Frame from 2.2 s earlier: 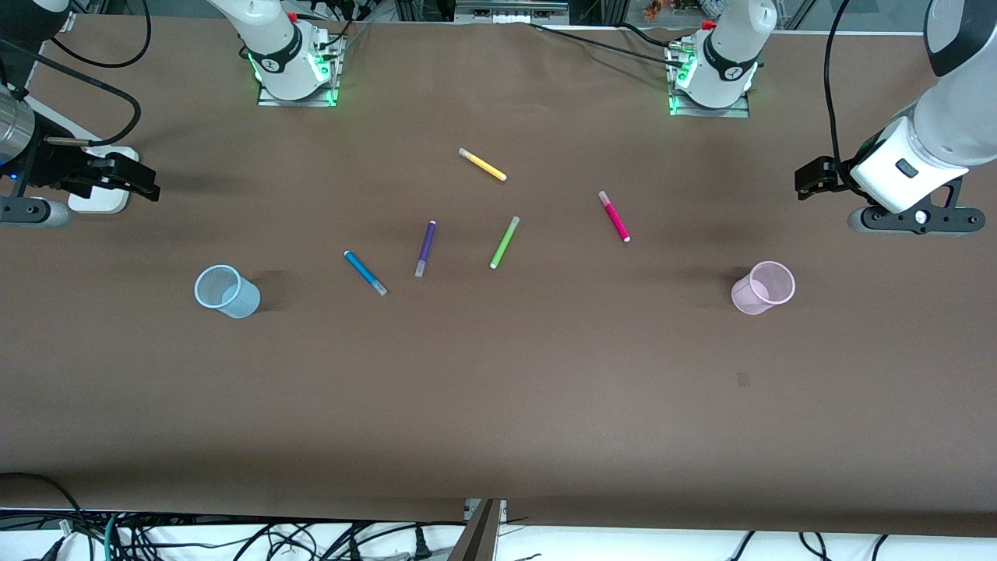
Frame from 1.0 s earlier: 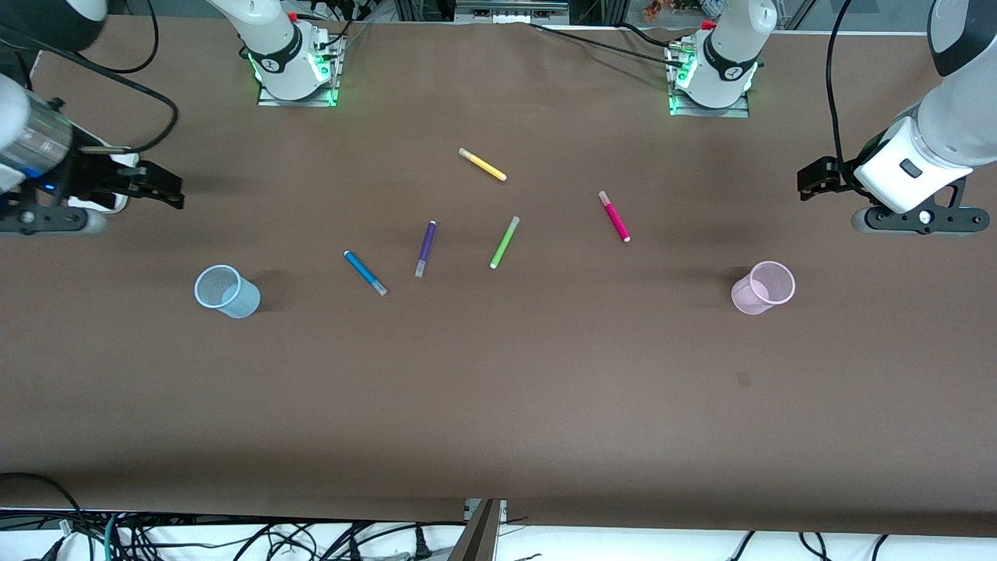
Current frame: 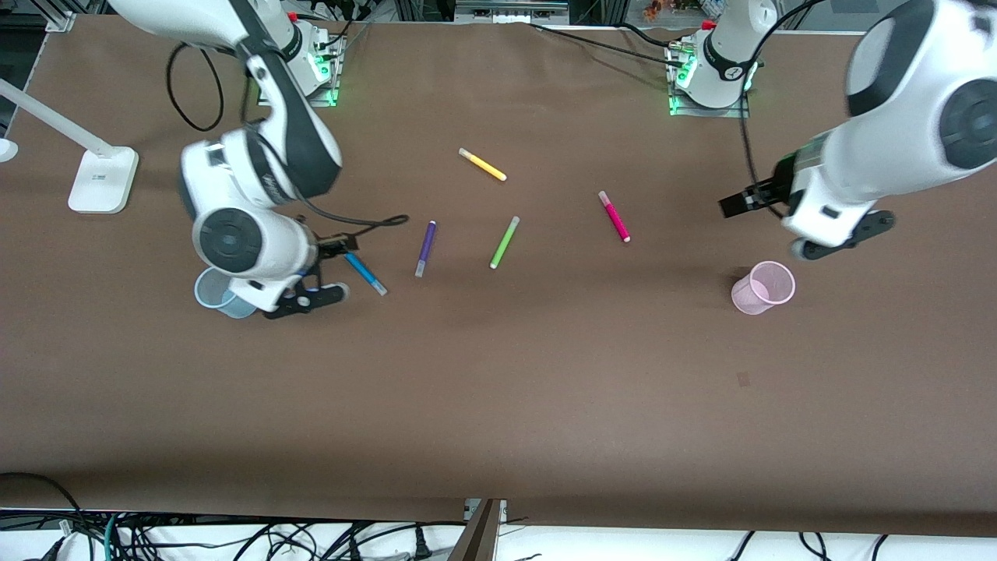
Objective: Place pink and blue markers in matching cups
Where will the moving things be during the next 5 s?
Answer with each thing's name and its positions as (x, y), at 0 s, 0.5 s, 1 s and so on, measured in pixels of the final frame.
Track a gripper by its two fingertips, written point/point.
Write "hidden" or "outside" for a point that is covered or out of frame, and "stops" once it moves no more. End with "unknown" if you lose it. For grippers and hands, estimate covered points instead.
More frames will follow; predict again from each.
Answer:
blue marker: (365, 273) hidden hidden hidden hidden hidden hidden (259, 277) (239, 273) (233, 274) (227, 275)
pink marker: (614, 217) (614, 217) (614, 217) (614, 217) (613, 217) (612, 217) (610, 218) (610, 219) (631, 228) (686, 244) (742, 259)
robot's left gripper: (727, 206)/(778, 186) (660, 223)/(706, 205) (629, 243)/(670, 229) (623, 238)/(662, 226) (601, 238)/(636, 226) (601, 232)/(633, 220) (606, 229)/(621, 223) (607, 226)/(613, 224) (627, 232)/(634, 228) (691, 240)/(698, 235) (763, 272)/(766, 266)
robot's right gripper: (293, 261)/(341, 249) (335, 287)/(376, 271) (350, 296)/(386, 277) (364, 292)/(386, 280) (373, 291)/(379, 287) (341, 296)/(347, 290) (290, 290)/(294, 282) (268, 282)/(271, 274) (245, 276)/(246, 267) (238, 273)/(238, 264) (233, 270)/(232, 262)

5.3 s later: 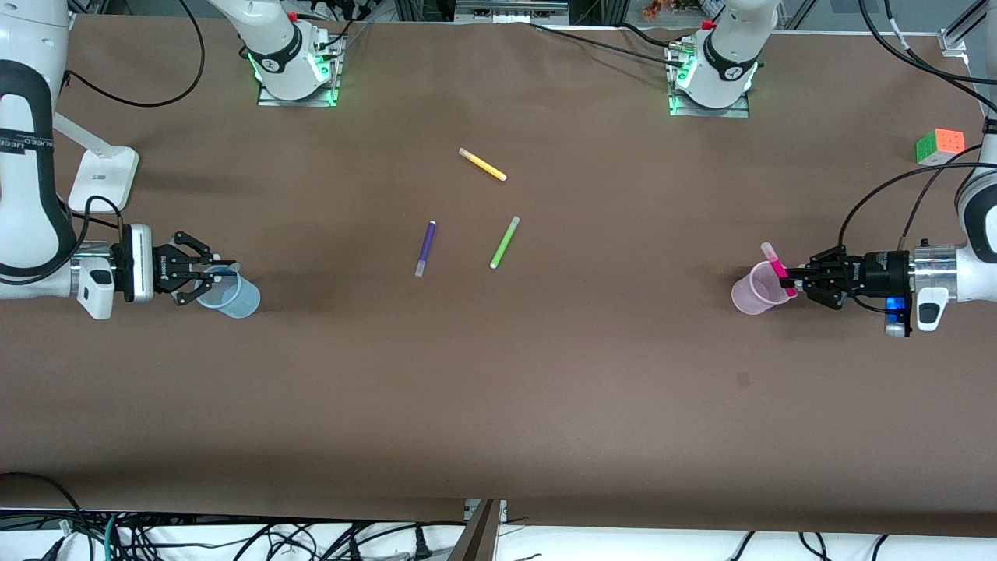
pink marker: (779, 270) (787, 272) (786, 271) (775, 266) (760, 282) stops
robot's left gripper: (781, 282)/(783, 275) (791, 284)/(790, 277) (786, 284)/(785, 278) (773, 273)/(772, 266) (769, 275)/(769, 263) (786, 288)/(786, 261) (811, 265)/(829, 242) (783, 226)/(825, 210) (769, 219)/(823, 205) (765, 218)/(820, 204) (742, 218)/(798, 205)
robot's right gripper: (234, 273)/(234, 264) (235, 274)/(234, 263) (212, 301)/(217, 257) (179, 305)/(195, 261) (153, 272)/(193, 246) (149, 233)/(202, 224) (109, 216)/(169, 209) (66, 176)/(128, 171) stops

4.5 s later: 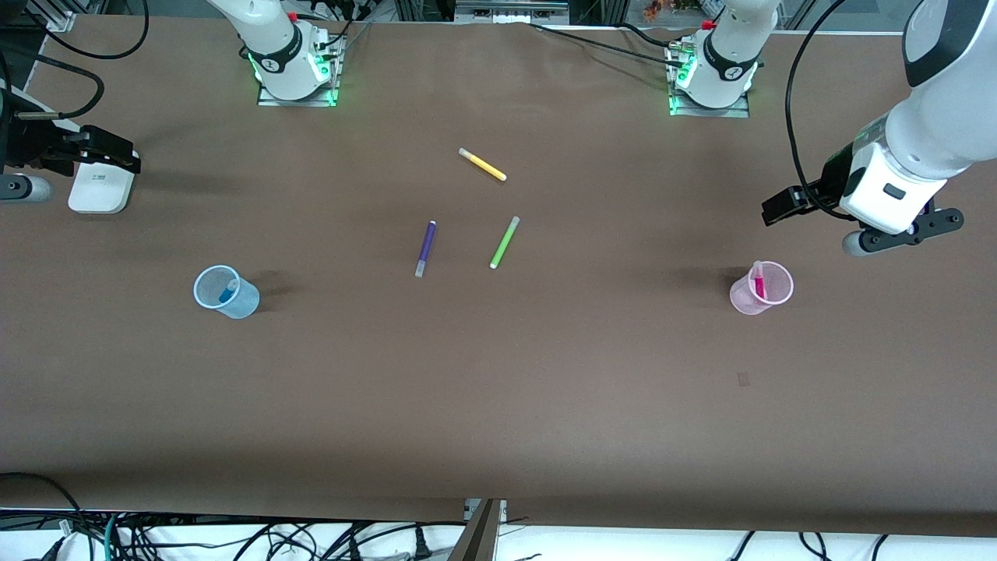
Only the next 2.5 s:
robot's left gripper: (766, 218)/(820, 205) (742, 218)/(798, 206) (746, 215)/(803, 201) (735, 207)/(794, 200) (754, 202)/(816, 205) (754, 203)/(815, 205)

